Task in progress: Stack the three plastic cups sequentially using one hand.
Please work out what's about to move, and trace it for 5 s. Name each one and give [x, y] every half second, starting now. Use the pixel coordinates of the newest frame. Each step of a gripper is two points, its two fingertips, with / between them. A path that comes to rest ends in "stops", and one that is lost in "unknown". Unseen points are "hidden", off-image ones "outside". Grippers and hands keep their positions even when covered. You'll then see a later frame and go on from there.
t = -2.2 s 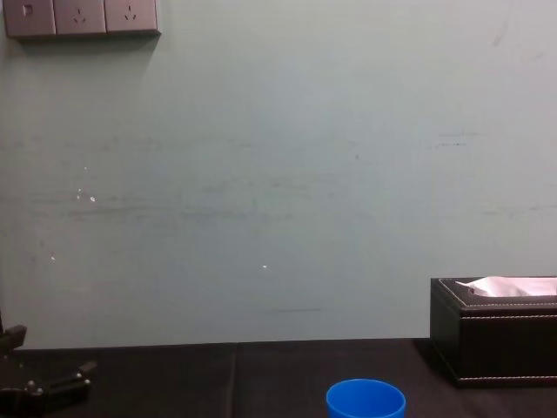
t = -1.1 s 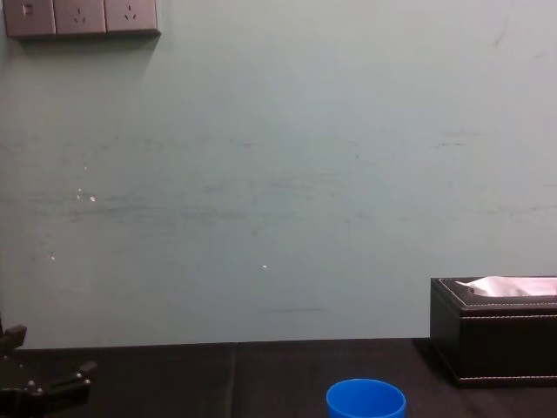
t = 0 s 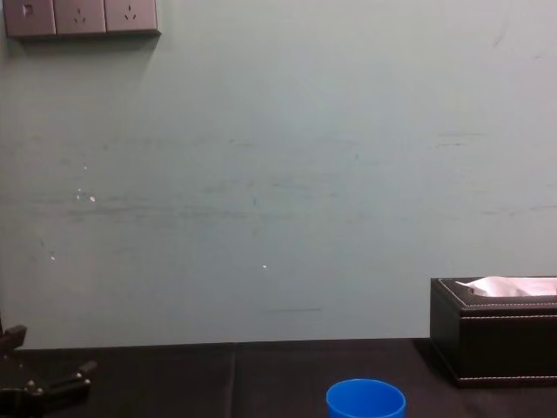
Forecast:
yellow-green plastic cup: hidden hidden hidden hidden [458, 318] [407, 324] [386, 327] [381, 335] [376, 345] [373, 353] [371, 356]
right gripper: outside outside outside outside [415, 303]/[452, 289] [365, 308]/[402, 293] [344, 315]/[382, 297] [338, 324]/[376, 306] [334, 335]/[373, 315] [331, 344]/[370, 323] [329, 347]/[368, 327]

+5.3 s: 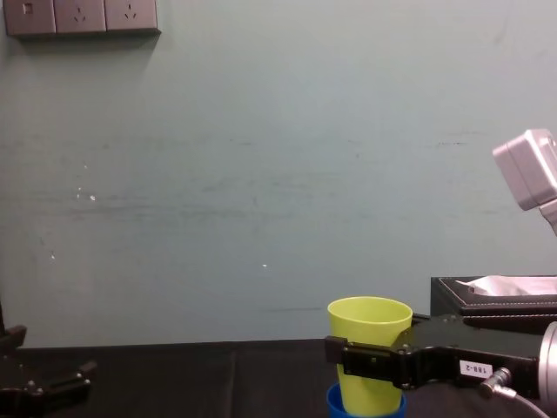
yellow-green plastic cup: [370, 357] [366, 416] stops
right gripper: [328, 348]/[367, 327] [325, 350]/[381, 320] [341, 345]/[396, 315] [408, 375]/[462, 342] outside outside outside outside outside outside outside

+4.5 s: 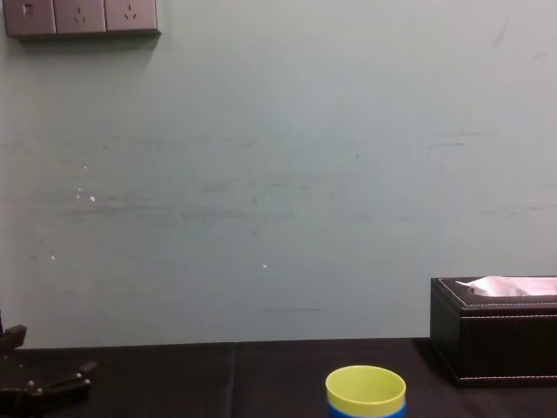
purple plastic cup: hidden hidden [425, 416] [409, 381] [383, 316] [373, 325] [370, 344] [369, 375] [366, 406] stops
right gripper: outside outside outside [383, 381]/[418, 353] [358, 307]/[393, 286] [348, 316]/[383, 296] [346, 337]/[381, 315] [344, 346]/[386, 320] [343, 342]/[395, 312] [355, 316]/[410, 290] [405, 342]/[467, 318]

